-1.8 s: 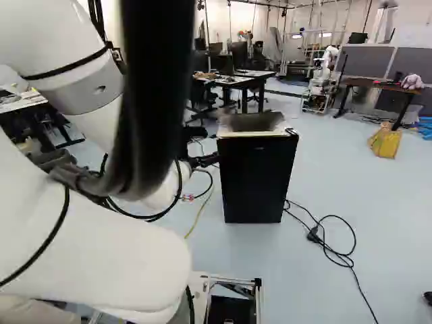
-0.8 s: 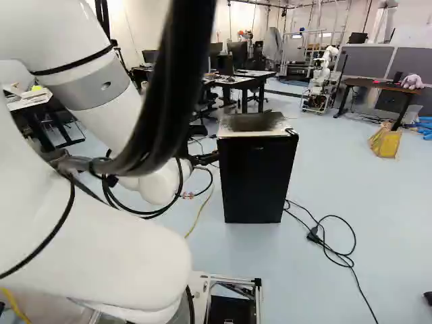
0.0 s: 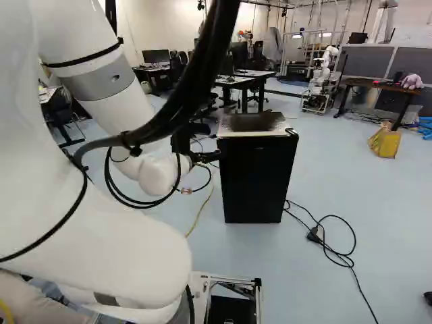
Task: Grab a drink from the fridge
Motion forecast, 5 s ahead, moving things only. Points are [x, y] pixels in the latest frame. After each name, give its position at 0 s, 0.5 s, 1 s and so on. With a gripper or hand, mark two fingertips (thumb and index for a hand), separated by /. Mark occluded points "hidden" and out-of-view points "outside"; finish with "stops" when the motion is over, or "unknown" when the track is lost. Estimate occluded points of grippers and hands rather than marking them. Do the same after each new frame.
robot's right gripper: [190, 148]/[219, 151] [193, 147]/[220, 153] [191, 144]/[218, 151] [191, 143]/[216, 150] [191, 144]/[214, 152] [193, 146]/[214, 154] [198, 147]/[218, 156] [206, 149]/[223, 159] [212, 147]/[228, 159] [213, 145]/[228, 156] [214, 144]/[229, 156]

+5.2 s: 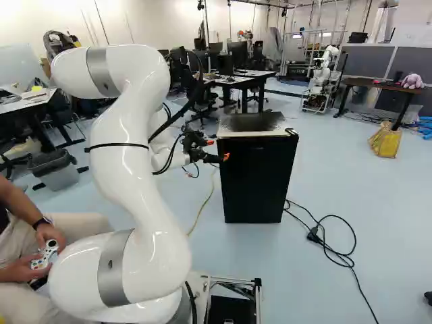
black mini fridge door: [256, 178] [256, 178] [256, 178] [256, 180] [258, 184] [259, 187] [260, 189] [261, 191] [264, 193] [266, 196] [269, 198]
robot's right gripper: [215, 144]/[230, 156] [218, 143]/[232, 155] [220, 142]/[235, 154] [222, 144]/[237, 156] [225, 146]/[240, 159] [227, 150]/[243, 163] [229, 155]/[246, 168] [231, 160]/[249, 174] [235, 165]/[253, 180] [239, 170]/[259, 187] [247, 175]/[267, 195]

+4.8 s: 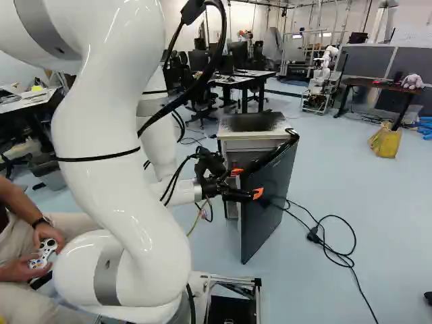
black mini fridge door: [267, 197] [271, 200] [277, 203] [281, 205] [285, 206] [290, 207] [290, 207] [290, 207] [290, 207] [294, 208] [297, 208]
robot's right gripper: [244, 173]/[263, 191] [253, 179]/[273, 200] [264, 186]/[284, 212] [279, 193]/[298, 224] [293, 200]/[310, 235] [294, 200]/[311, 236] [293, 198]/[310, 233] [292, 194]/[309, 227] [298, 191]/[314, 224] [305, 190]/[320, 222] [312, 188]/[326, 220]

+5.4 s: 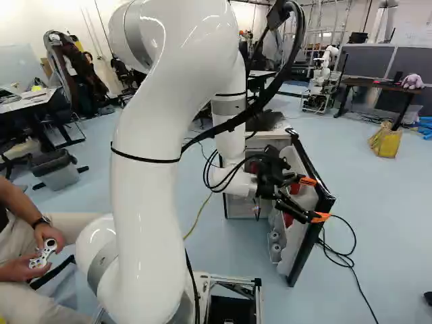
black mini fridge door: [300, 209] [304, 209] [308, 209] [313, 207] [315, 207] stops
robot's right gripper: [317, 186]/[330, 219] [323, 183]/[336, 216] [329, 181]/[341, 213] [335, 178]/[346, 210] [339, 176]/[349, 208] [332, 175]/[347, 206] [317, 170]/[339, 197] [297, 164]/[324, 186] [280, 156]/[308, 172] [264, 150]/[293, 160] [252, 149]/[280, 155]

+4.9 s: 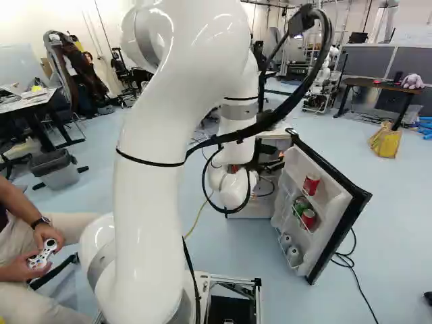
white game controller: [44, 254] [44, 254] [44, 254] [44, 254] [44, 254] [49, 253] [60, 256] [73, 261] [84, 265] stops
hand on the left: [40, 252]/[51, 263] [39, 252]/[51, 263] [38, 254]/[51, 263] [37, 256]/[51, 263] [39, 254]/[52, 263] [44, 253]/[57, 263] [55, 255]/[68, 266] [69, 259]/[81, 273] [80, 262]/[91, 278] stops
hand on the right: [42, 248]/[57, 252] [42, 249]/[57, 252] [43, 248]/[58, 251] [44, 247]/[58, 251] [44, 247]/[59, 251] [49, 247]/[63, 250] [59, 248]/[73, 252] [71, 250]/[86, 256] [81, 253]/[97, 259] stops
robot's right gripper: [254, 149]/[282, 155] [244, 151]/[270, 154] [239, 155]/[264, 156] [238, 160]/[261, 160] [238, 163]/[261, 163] [238, 166]/[260, 166] [238, 169]/[259, 168] [238, 170]/[259, 169] [238, 170]/[258, 169] [238, 170]/[258, 168] [234, 171]/[254, 167]

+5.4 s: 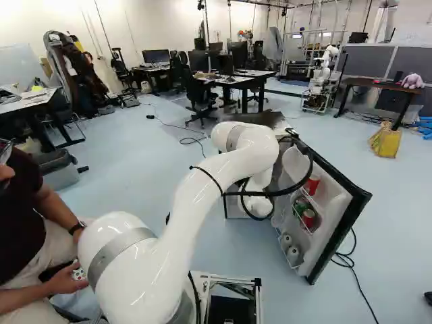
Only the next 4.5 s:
hand on the left: [81, 264]/[92, 280] [81, 264]/[92, 280] [81, 264]/[92, 280] [81, 264]/[92, 280] [80, 264]/[92, 280] [80, 265]/[92, 280] [80, 266]/[92, 280] [79, 267]/[92, 281] [79, 270]/[92, 281] [79, 273]/[91, 281]
robot's right gripper: [232, 171]/[251, 167] [233, 170]/[249, 167] [235, 169]/[247, 167] [235, 169]/[247, 166] [234, 169]/[246, 166] [233, 170]/[244, 166] stops

